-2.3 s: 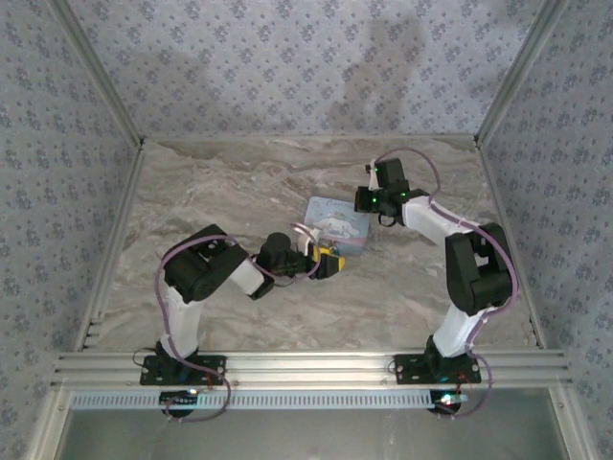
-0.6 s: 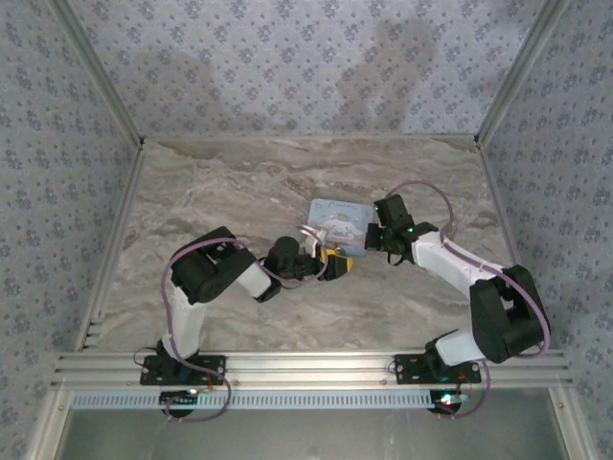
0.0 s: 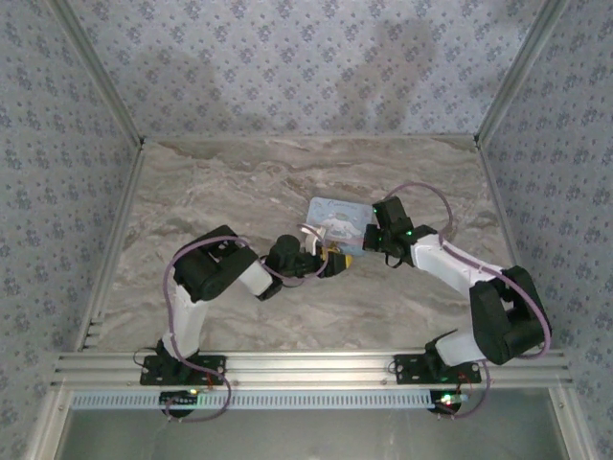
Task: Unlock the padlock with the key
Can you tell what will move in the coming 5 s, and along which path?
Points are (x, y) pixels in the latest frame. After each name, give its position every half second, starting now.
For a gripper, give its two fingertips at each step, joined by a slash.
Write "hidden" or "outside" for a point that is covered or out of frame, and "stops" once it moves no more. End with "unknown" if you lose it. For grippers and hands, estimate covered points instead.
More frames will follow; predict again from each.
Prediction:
light blue cartoon tin box: (338, 226) (338, 226) (337, 224) (341, 223) (342, 220) (342, 216) (341, 213) stops
small blue padlock: (337, 249) (337, 248) (336, 245) (342, 241) (343, 233) (342, 224) (341, 219) stops
small silver key: hidden hidden hidden hidden (373, 241) (371, 244) (365, 246) (357, 243) (351, 235) stops
robot's left gripper: (341, 255)/(350, 258) (340, 256)/(344, 257) (340, 253)/(342, 253) (344, 250)/(346, 249) (345, 241)/(346, 240) (343, 234)/(344, 233) (343, 232)/(345, 231) (344, 229)/(345, 227) stops
robot's right gripper: (373, 237)/(373, 238) (373, 238)/(373, 238) (374, 235)/(375, 235) (383, 241)/(384, 241) (373, 247)/(373, 247) (373, 251)/(374, 251) (365, 253)/(365, 253) (358, 250)/(358, 250) (353, 241)/(353, 241) stops

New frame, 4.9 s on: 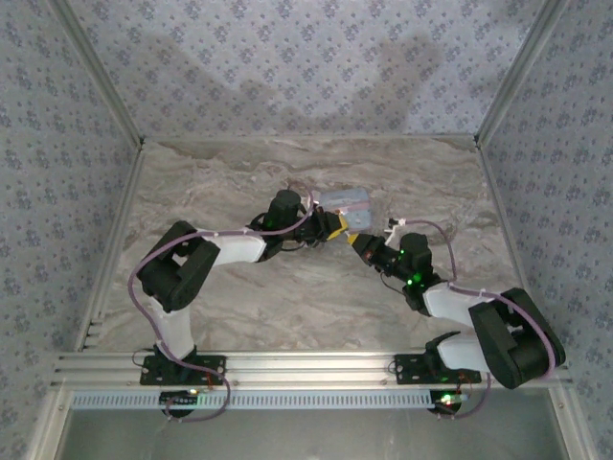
small silver key: (347, 233) (346, 234) (346, 233) (346, 232) (347, 231) (347, 227) (346, 225) (344, 224) (343, 223) stops
robot's left gripper: (344, 227)/(346, 225) (345, 226)/(346, 225) (345, 225)/(346, 224) (345, 225)/(346, 224) (345, 224)/(346, 223) (345, 221)/(346, 219) (344, 219)/(345, 217) stops
robot's right gripper: (350, 239)/(350, 239) (349, 240)/(349, 240) (348, 239)/(349, 239) (349, 238)/(349, 238) (349, 236)/(349, 237) (348, 232)/(348, 232) (348, 230)/(348, 231) (345, 228)/(345, 228) (344, 225)/(344, 225) stops

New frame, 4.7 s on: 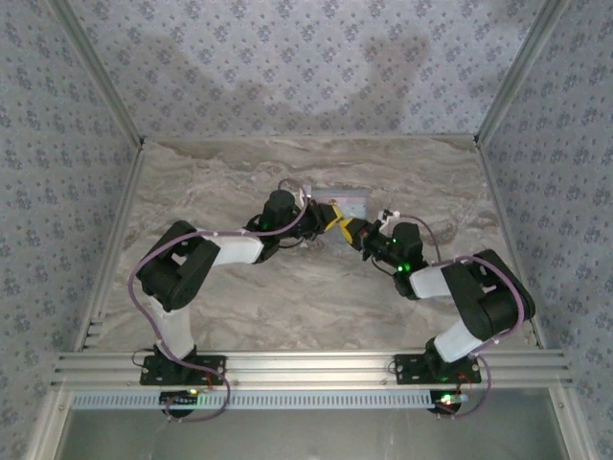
light blue cartoon tin box: (339, 208) (339, 208) (341, 211) (348, 220) (349, 223) (350, 225) (351, 226) (351, 227) (351, 227) (346, 230) (340, 237)
small blue padlock: (338, 210) (338, 210) (340, 217) (344, 233) (344, 236) (343, 238) hidden hidden hidden hidden (328, 263)
small silver key: (342, 219) (342, 220) (343, 227) (348, 243) (348, 247) (345, 249) hidden hidden hidden hidden (327, 271)
robot's left gripper: (340, 217)/(341, 215) (341, 217)/(342, 216) (340, 223)/(341, 221) (345, 241)/(346, 239) (344, 243)/(346, 241) (344, 246)/(345, 244) (344, 247)/(345, 246) (344, 247)/(346, 245) (344, 247)/(346, 246) (343, 250)/(344, 248) (330, 259)/(332, 258)
robot's right gripper: (341, 223)/(341, 223) (341, 223)/(341, 223) (342, 229)/(342, 230) (358, 246)/(363, 255) (359, 263)/(369, 266) (345, 259)/(359, 257) (341, 256)/(352, 253) (340, 257)/(351, 253) (345, 255)/(345, 255) (339, 260)/(351, 257) (348, 257)/(365, 256)

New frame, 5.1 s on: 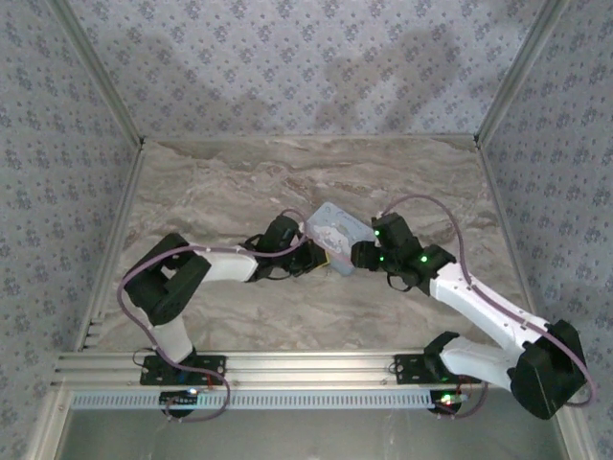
light blue cartoon tin box: (338, 239) (333, 240) (327, 237) (318, 228) (313, 224) (313, 224) (313, 224) (313, 224) (313, 224) (313, 226) (311, 230)
robot's left gripper: (326, 261)/(328, 260) (317, 268)/(323, 264) (306, 268)/(314, 264) (293, 266)/(303, 261) (280, 264)/(292, 257) (265, 246)/(281, 237) (265, 244)/(281, 235) (263, 244)/(278, 234) (259, 244)/(275, 233) (262, 232)/(277, 222) (264, 231)/(280, 221)
robot's right gripper: (356, 253)/(373, 254) (361, 249)/(377, 255) (353, 237)/(367, 243) (336, 210)/(350, 215) (341, 213)/(357, 215) (329, 257)/(343, 253) (322, 266)/(336, 262) (320, 263)/(330, 260) (322, 261)/(323, 261) (322, 264)/(322, 264) (322, 267)/(322, 267)

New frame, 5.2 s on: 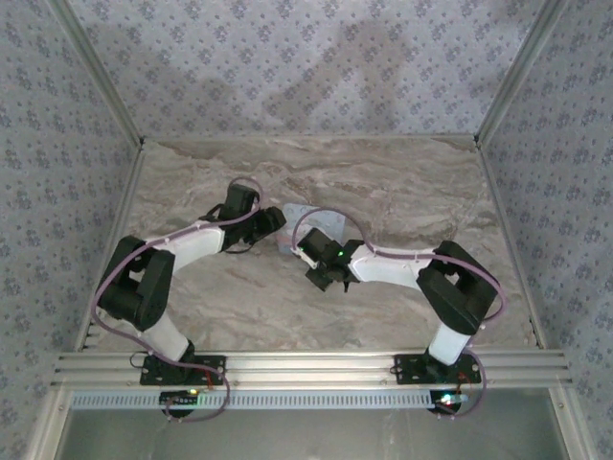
robot's left gripper: (266, 231)/(282, 221) (270, 231)/(285, 221) (270, 230)/(285, 220) (255, 234)/(271, 223) (244, 250)/(268, 236) (245, 260)/(270, 246) (245, 263)/(270, 249) (243, 263)/(269, 249) (229, 255)/(256, 241) (161, 234)/(195, 220) (165, 228)/(197, 220)
robot's right gripper: (320, 269)/(320, 269) (315, 264)/(316, 264) (307, 268)/(307, 267) (316, 264)/(316, 263) (352, 252)/(353, 252) (391, 251)/(392, 251) (394, 254)/(395, 254) (390, 249)/(397, 251) (390, 234)/(422, 243) (425, 218)/(461, 227) (427, 224)/(461, 233)

